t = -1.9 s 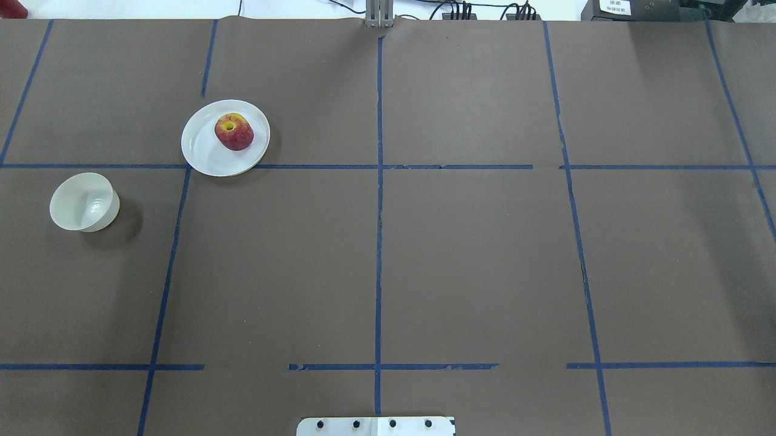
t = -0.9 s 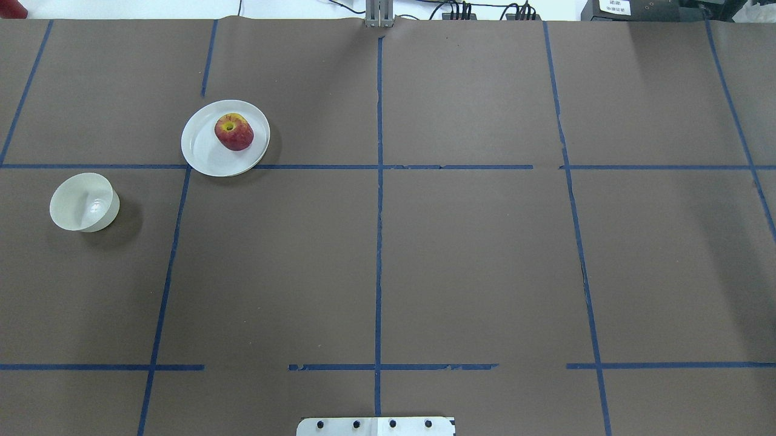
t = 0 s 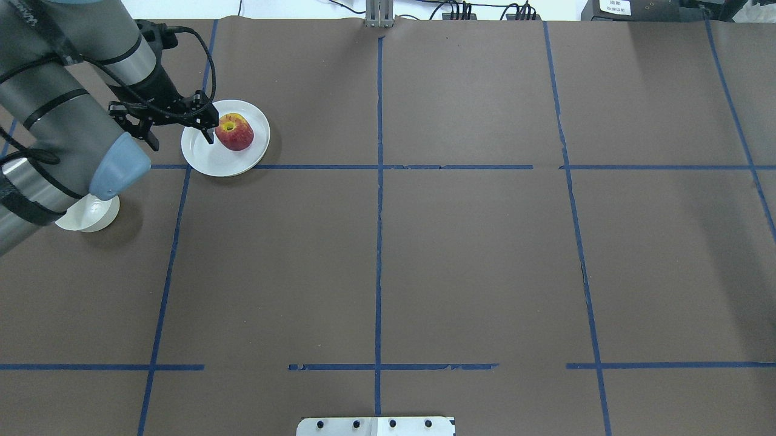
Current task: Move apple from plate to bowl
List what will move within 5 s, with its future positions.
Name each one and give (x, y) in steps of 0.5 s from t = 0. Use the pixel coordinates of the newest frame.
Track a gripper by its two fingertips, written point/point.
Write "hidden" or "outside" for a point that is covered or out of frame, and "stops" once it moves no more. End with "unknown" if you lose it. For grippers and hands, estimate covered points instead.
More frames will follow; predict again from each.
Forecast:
red apple: (234, 132) (234, 132) (233, 130) (233, 126) (234, 122) (235, 120) (235, 120) (235, 119) (235, 118) (232, 116) (188, 106)
robot's left gripper: (160, 146)/(210, 140) (209, 133)/(252, 125) (217, 134)/(259, 126) (213, 135)/(255, 128) (211, 134)/(253, 127) (209, 132)/(251, 125) (211, 130)/(252, 123) (214, 125)/(254, 117) (215, 116)/(252, 109) (218, 112)/(247, 106) (164, 102)/(198, 98)

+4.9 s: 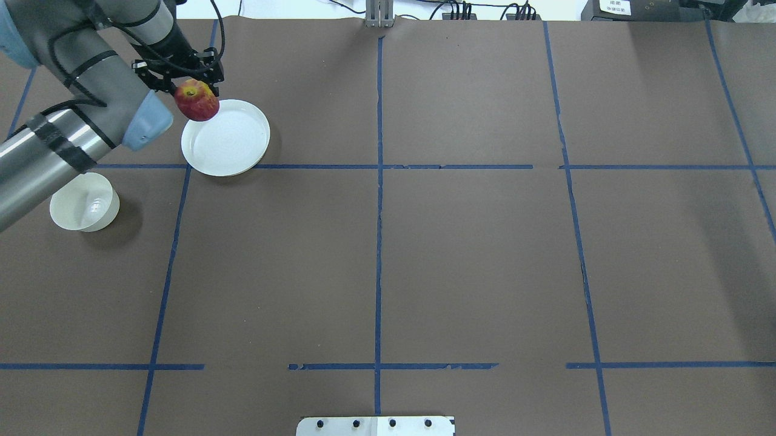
red apple: (196, 101) (148, 135) (99, 170) (72, 193) (81, 196) (88, 199) stops
robot's left gripper: (178, 99)/(211, 94) (67, 156)/(105, 155) (50, 179)/(85, 175) (57, 185)/(91, 181) (63, 189)/(98, 185) (56, 183)/(102, 183) outside/(48, 152) outside outside outside outside

